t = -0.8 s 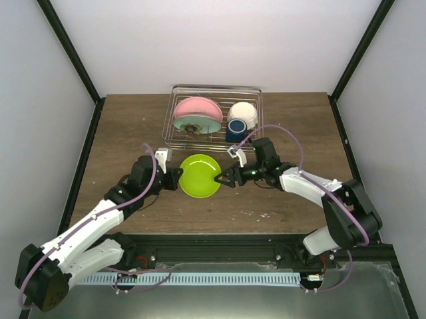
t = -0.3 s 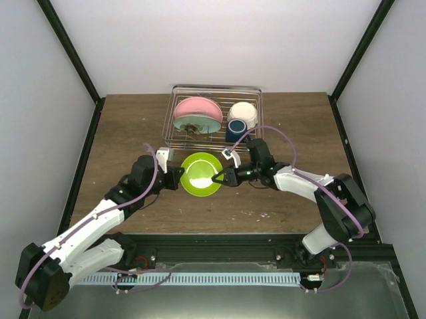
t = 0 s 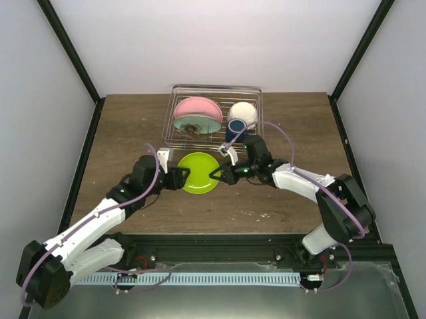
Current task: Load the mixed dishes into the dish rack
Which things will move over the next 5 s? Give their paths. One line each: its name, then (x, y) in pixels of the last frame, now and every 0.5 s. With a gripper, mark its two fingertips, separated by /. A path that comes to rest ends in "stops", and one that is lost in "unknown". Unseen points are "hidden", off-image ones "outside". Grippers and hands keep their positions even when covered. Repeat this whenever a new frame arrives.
lime green plate: (198, 173) (201, 146) (202, 137) (197, 132) (194, 126) (192, 133) (196, 135) stops
robot's left gripper: (177, 169)/(190, 171) (152, 165)/(176, 165) (147, 168)/(171, 168) (147, 168)/(172, 167) (147, 168)/(171, 167) (147, 168)/(171, 167) (147, 168)/(172, 168) (147, 168)/(172, 168) (147, 168)/(172, 168) (151, 167)/(175, 166) (140, 170)/(163, 163)
robot's right gripper: (210, 176)/(210, 176) (214, 150)/(214, 150) (216, 136)/(217, 135) (212, 132)/(213, 131) (204, 123)/(205, 122) (205, 129)/(206, 128) (209, 129)/(213, 121) (214, 137)/(222, 120) (218, 138)/(237, 120) (235, 135)/(259, 133) (262, 140)/(284, 146)

